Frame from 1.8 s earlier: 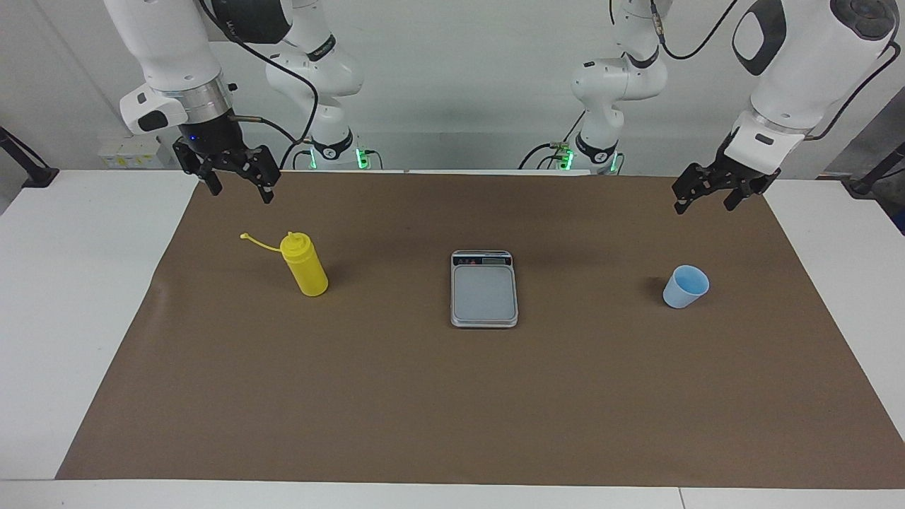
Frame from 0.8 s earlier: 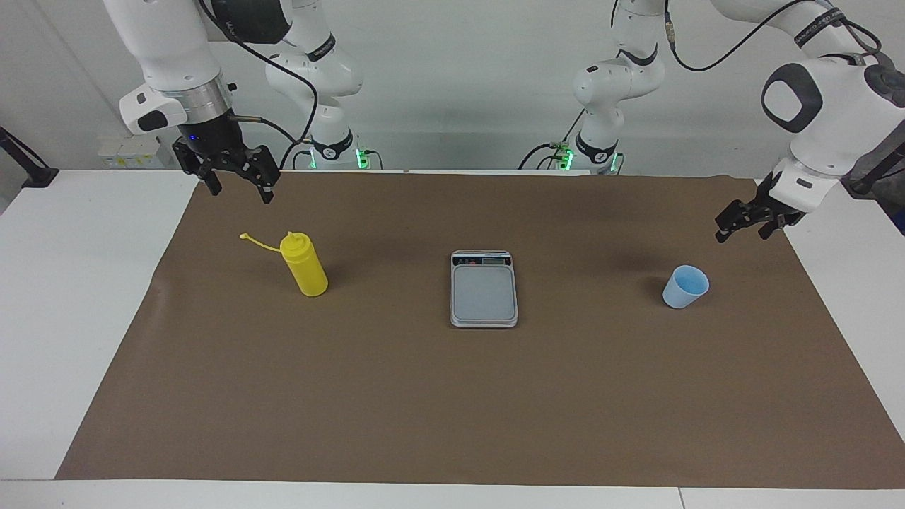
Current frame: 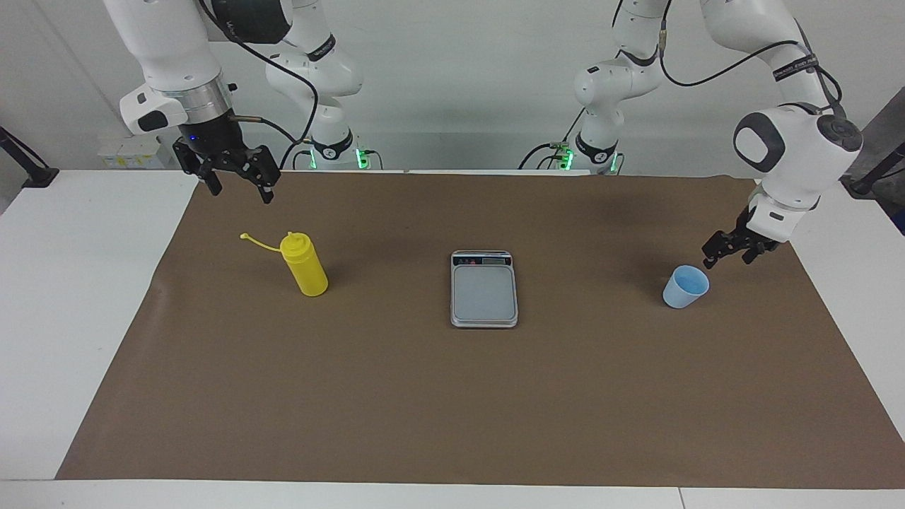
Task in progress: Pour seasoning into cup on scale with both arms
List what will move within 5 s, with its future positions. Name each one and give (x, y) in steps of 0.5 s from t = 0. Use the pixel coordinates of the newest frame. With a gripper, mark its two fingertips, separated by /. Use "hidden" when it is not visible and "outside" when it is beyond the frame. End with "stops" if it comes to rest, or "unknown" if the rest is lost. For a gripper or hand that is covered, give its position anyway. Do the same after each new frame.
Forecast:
blue plastic cup: (686, 287) (686, 287) (686, 287) (686, 287) (686, 287) (686, 287) (680, 288) (670, 290) (642, 296) (625, 298) (588, 295)
robot's left gripper: (712, 265)/(748, 259) (705, 270)/(741, 264) (700, 276)/(735, 271) (696, 279)/(731, 274) (690, 284)/(716, 280) (695, 285)/(706, 283) (699, 285)/(701, 284) (686, 288)/(688, 287) (655, 292)/(656, 292) (643, 293)/(644, 292) (599, 292)/(600, 292)

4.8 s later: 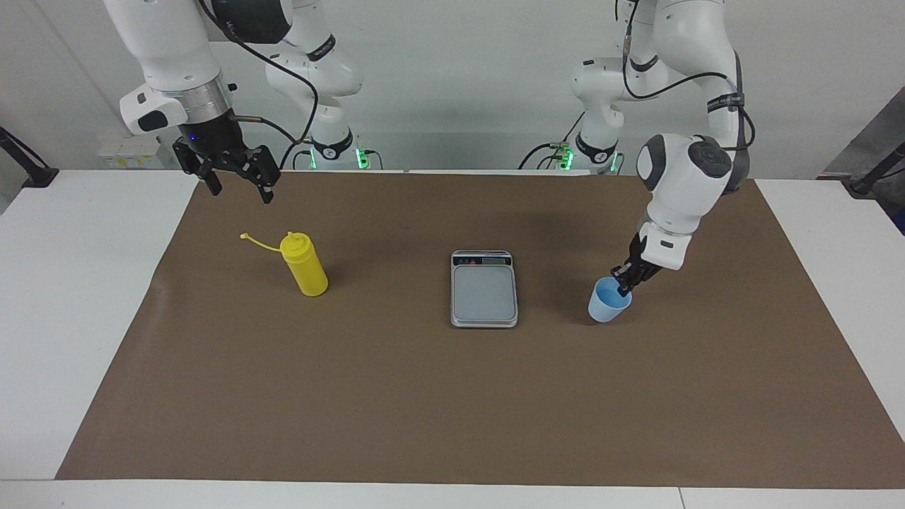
blue plastic cup: (609, 300) (551, 285) (519, 274) (502, 271) (495, 276) stops
robot's left gripper: (623, 294)/(624, 294) (559, 282)/(561, 281) (529, 266)/(530, 266) (515, 263)/(516, 262) (507, 271)/(508, 270) (506, 273)/(508, 272) (500, 275)/(515, 268) (507, 264)/(527, 253) (568, 262)/(589, 250) (664, 238)/(688, 231) (698, 221)/(726, 217)
robot's right gripper: (219, 192)/(267, 199) (219, 192)/(267, 199) (219, 192)/(267, 199) (219, 192)/(267, 199) (219, 192)/(267, 199) (219, 192)/(267, 199) (219, 192)/(267, 199) (219, 192)/(267, 199) (218, 191)/(266, 198) (222, 195)/(269, 202) (232, 222)/(276, 218)

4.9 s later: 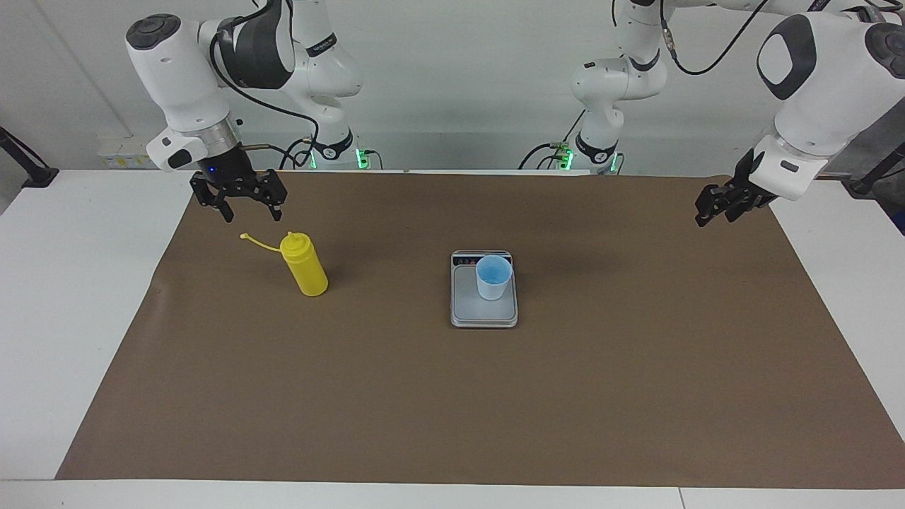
yellow squeeze bottle: (304, 264) (304, 264) (304, 264) (304, 264) (304, 264) (304, 264) (304, 264) (305, 266) (308, 267) (320, 267) (349, 266)
robot's left gripper: (702, 222)/(730, 217) (687, 223)/(719, 218) (679, 219)/(719, 214) (678, 213)/(720, 208) (679, 203)/(724, 198) (681, 195)/(726, 190) (667, 194)/(713, 191) (669, 194)/(715, 191) stops
robot's right gripper: (232, 219)/(277, 218) (236, 230)/(276, 219) (241, 248)/(277, 227) (255, 267)/(286, 241) (279, 269)/(306, 239) (288, 275)/(315, 245) (303, 287)/(328, 257) (307, 288)/(328, 260) (311, 286)/(324, 271) (326, 286)/(340, 269) (354, 287)/(368, 270)

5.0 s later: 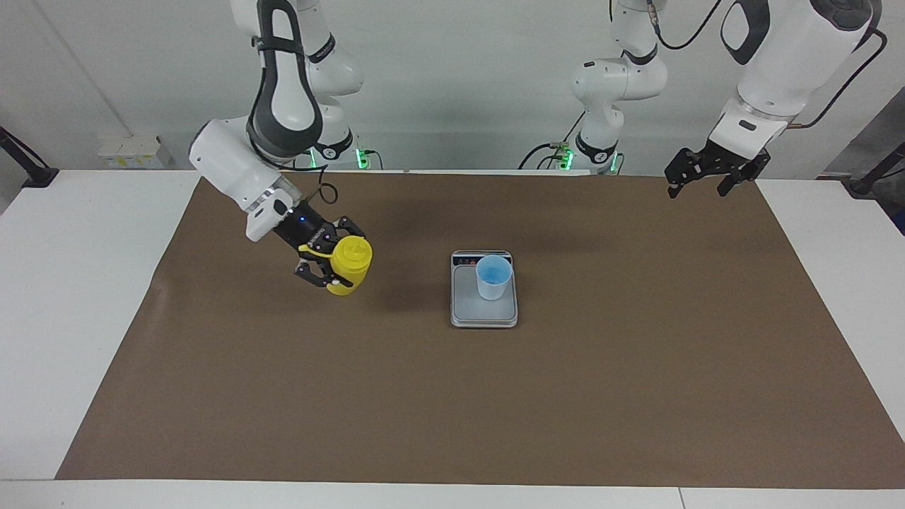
yellow squeeze bottle: (348, 266) (382, 268) (398, 278) (414, 284) (428, 280) (431, 280) (433, 275) (434, 272) (434, 268) (435, 261) (414, 261)
robot's right gripper: (352, 287)/(366, 270) (383, 290)/(395, 275) (392, 298)/(402, 285) (409, 303)/(414, 293) (424, 300)/(423, 291) (427, 299)/(424, 291) (433, 290)/(429, 285) (432, 288)/(428, 283) (433, 286)/(428, 281) (433, 277)/(432, 272) (407, 280)/(412, 272)

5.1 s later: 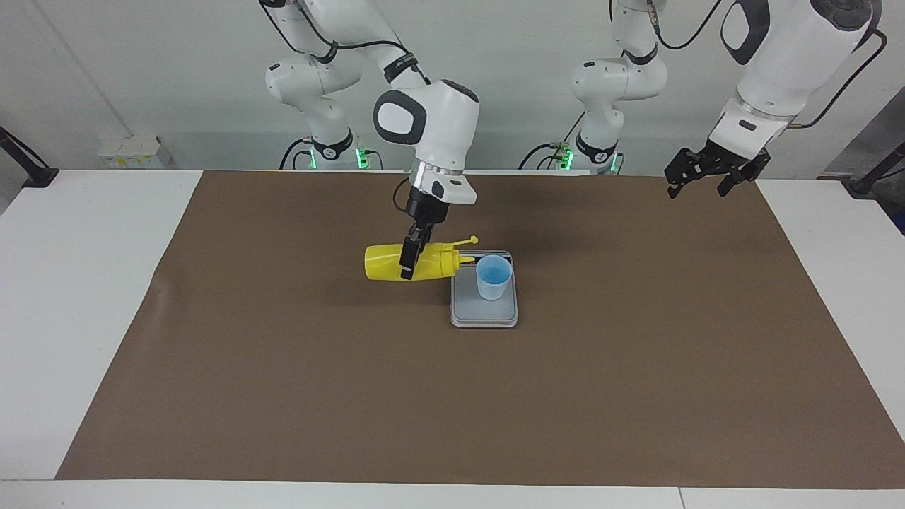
yellow squeeze bottle: (412, 262) (393, 271) (364, 279) (335, 287) (320, 289) (313, 291) (304, 291) stops
robot's right gripper: (405, 280)/(411, 273) (386, 291)/(398, 281) (360, 302)/(373, 288) (336, 308)/(350, 294) (321, 309)/(335, 296) (317, 311)/(331, 297) (296, 315)/(326, 286) (278, 308)/(309, 281) (249, 298)/(279, 272) (200, 280)/(236, 255) (176, 257)/(220, 234)

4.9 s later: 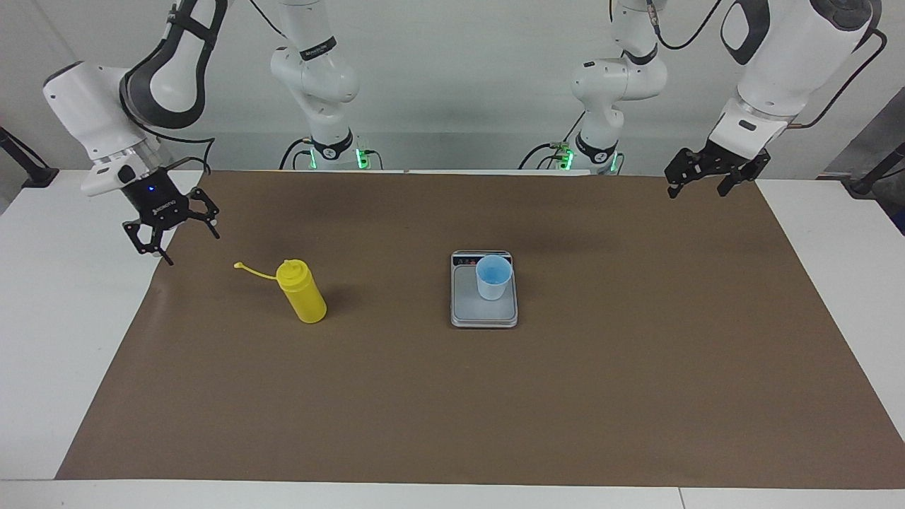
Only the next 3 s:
robot's right gripper: (173, 263)/(216, 239) (191, 238)/(239, 221) (219, 215)/(270, 213) (218, 197)/(270, 201) stops

